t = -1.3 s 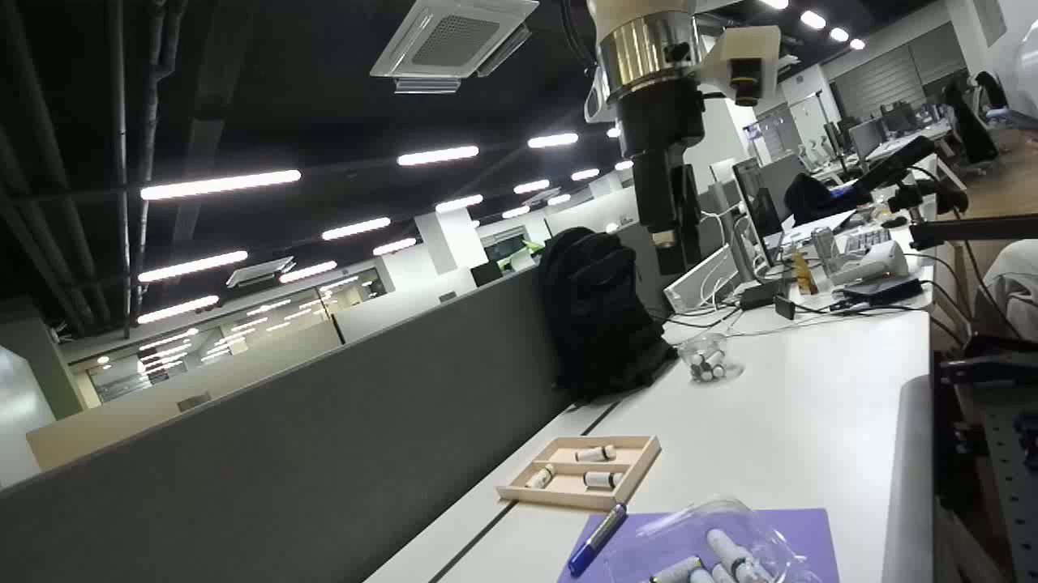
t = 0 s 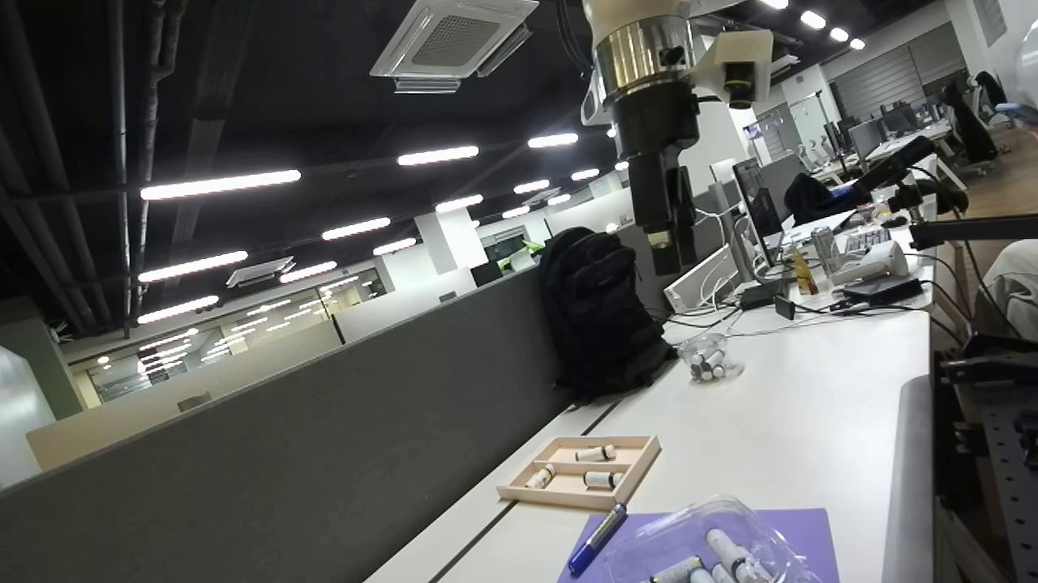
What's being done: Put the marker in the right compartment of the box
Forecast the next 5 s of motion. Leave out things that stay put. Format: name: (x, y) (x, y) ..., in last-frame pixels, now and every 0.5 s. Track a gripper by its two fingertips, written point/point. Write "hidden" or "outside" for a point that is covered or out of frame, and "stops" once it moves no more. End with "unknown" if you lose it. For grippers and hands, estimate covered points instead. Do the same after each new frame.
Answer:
gripper: (683, 264)/(667, 272) (640, 266)/(622, 279) (605, 309)/(598, 335) (583, 371)/(590, 395) (580, 374)/(589, 398) (559, 391)/(584, 411) (581, 440)/(615, 449) (597, 472)/(636, 474) (600, 496)/(642, 494) (590, 507)/(633, 504) (579, 522)/(617, 528)

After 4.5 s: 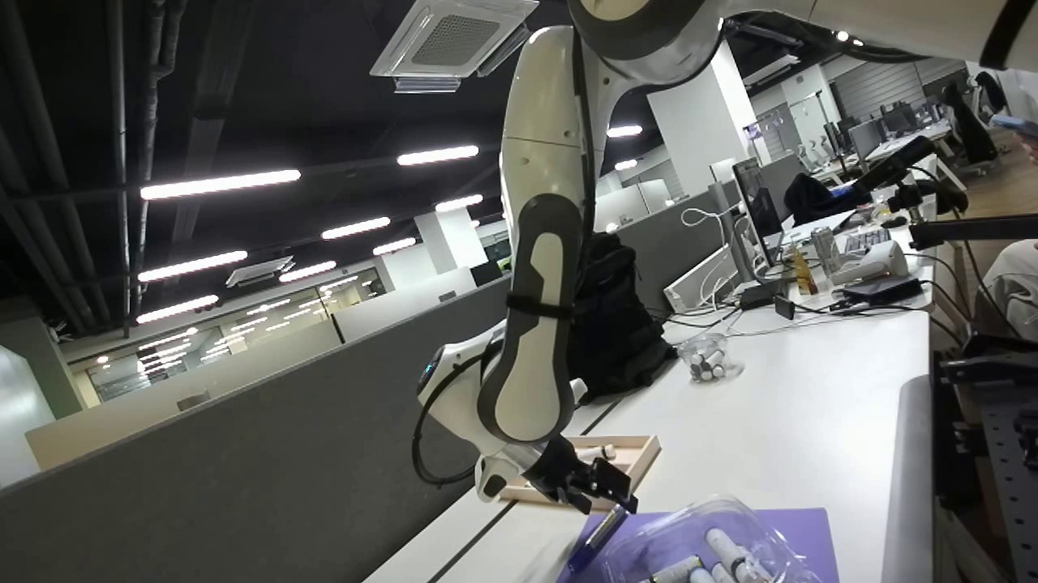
blue-capped marker: (597, 539) (597, 539) (594, 536) (587, 522) (589, 482) (591, 443) (590, 418) (586, 428) (590, 428) (596, 433) (599, 449)
gripper: (589, 508)/(632, 505) (580, 523)/(616, 529) (587, 528)/(602, 531) (583, 518)/(592, 522) (562, 457)/(569, 461) (584, 418)/(588, 423) (596, 416)/(599, 421) (590, 426)/(592, 432) (597, 424)/(598, 430) (600, 433)/(602, 438) (599, 443)/(602, 454)

